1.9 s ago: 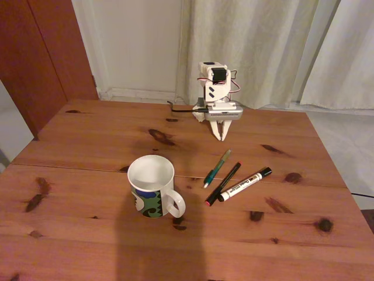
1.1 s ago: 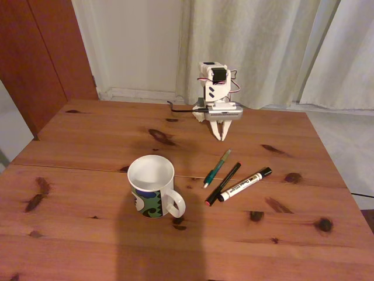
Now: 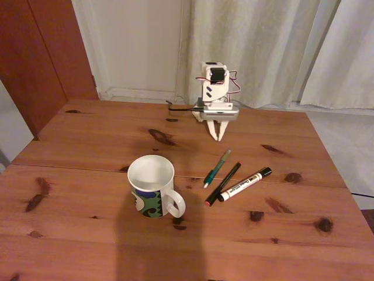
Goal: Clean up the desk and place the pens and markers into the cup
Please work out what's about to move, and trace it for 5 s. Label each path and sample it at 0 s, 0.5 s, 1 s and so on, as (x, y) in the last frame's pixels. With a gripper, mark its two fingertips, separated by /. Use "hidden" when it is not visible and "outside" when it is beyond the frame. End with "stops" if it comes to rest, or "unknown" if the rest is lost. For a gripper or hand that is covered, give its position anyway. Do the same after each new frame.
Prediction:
gripper: (217, 141)/(217, 141) (216, 141)/(216, 141) (214, 138)/(214, 138) (218, 130)/(218, 130) (219, 152)/(219, 152) (220, 162)/(220, 162) (223, 162)/(222, 162) (228, 162)/(220, 161) (228, 165)/(219, 164) (223, 168)/(215, 166) (220, 168)/(212, 166)

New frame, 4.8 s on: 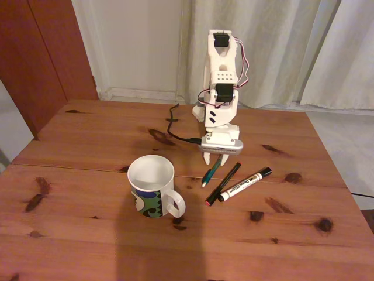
teal pen: (214, 168) (214, 168) (214, 168) (214, 168) (215, 168) (217, 169) (217, 157) (199, 135) (177, 125) (159, 126) (142, 133)
gripper: (221, 168)/(213, 166) (221, 168)/(213, 166) (220, 168)/(213, 166) (220, 172)/(213, 170) (220, 172)/(213, 170) (220, 171)/(218, 171) (220, 160)/(218, 160) (204, 138)/(202, 138) (182, 122)/(179, 122) (162, 129)/(160, 129) (147, 137)/(144, 137)

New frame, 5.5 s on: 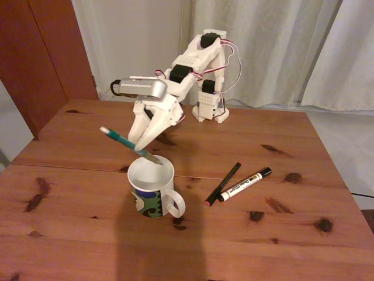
teal pen: (131, 146) (129, 154) (130, 164) (151, 184) (157, 187) stops
gripper: (135, 148)/(133, 148) (129, 157)/(127, 156) (129, 162)/(127, 161) (133, 167)/(126, 164) (157, 145)/(153, 145) (207, 144)/(207, 144) (218, 146)/(218, 146) (213, 147)/(213, 147) (203, 147)/(203, 147) (232, 159)/(232, 159) (233, 174)/(233, 174)

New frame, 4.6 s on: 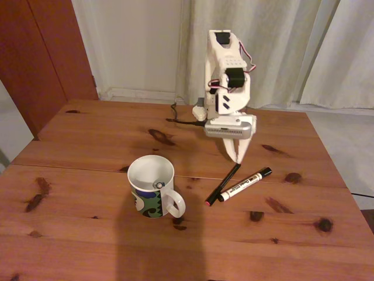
black pen with red ends: (223, 184) (223, 184) (223, 184) (223, 184) (223, 184) (225, 182) (226, 181) (218, 172) (196, 152) (173, 133) (170, 122)
gripper: (239, 165)/(239, 165) (232, 175)/(232, 175) (233, 177)/(227, 175) (234, 179)/(228, 177) (232, 180)/(226, 178) (231, 179)/(226, 177) (231, 178)/(229, 178) (236, 169)/(234, 169) (219, 139)/(217, 140) (181, 122)/(179, 123) (188, 122)/(187, 123)

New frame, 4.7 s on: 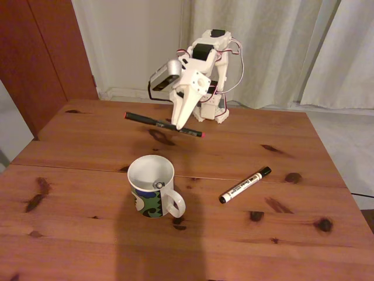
black pen with red ends: (164, 125) (174, 121) (183, 116) (191, 113) (193, 112) (211, 119) (196, 125) (171, 132) (146, 140) (133, 148) (131, 158)
gripper: (178, 129)/(177, 129) (197, 113)/(196, 114) (203, 113)/(202, 114) (203, 115)/(202, 117) (205, 118)/(203, 119) (220, 126)/(217, 126) (207, 133)/(204, 133) (154, 123)/(153, 123) (147, 142)/(145, 142) (145, 155)/(143, 155) (144, 162)/(142, 161)

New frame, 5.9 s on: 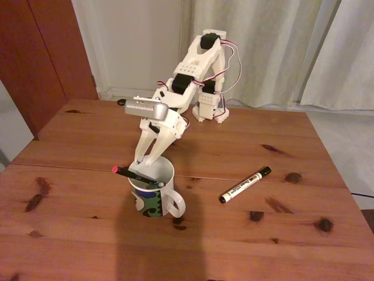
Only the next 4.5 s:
gripper: (145, 166)/(139, 164) (180, 152)/(173, 152) (212, 155)/(205, 155) (226, 155)/(218, 156) (226, 158)/(219, 158) (241, 162)/(232, 163) (232, 178)/(224, 178) (231, 178)/(222, 178) (211, 174)/(203, 173) (208, 165)/(200, 163)

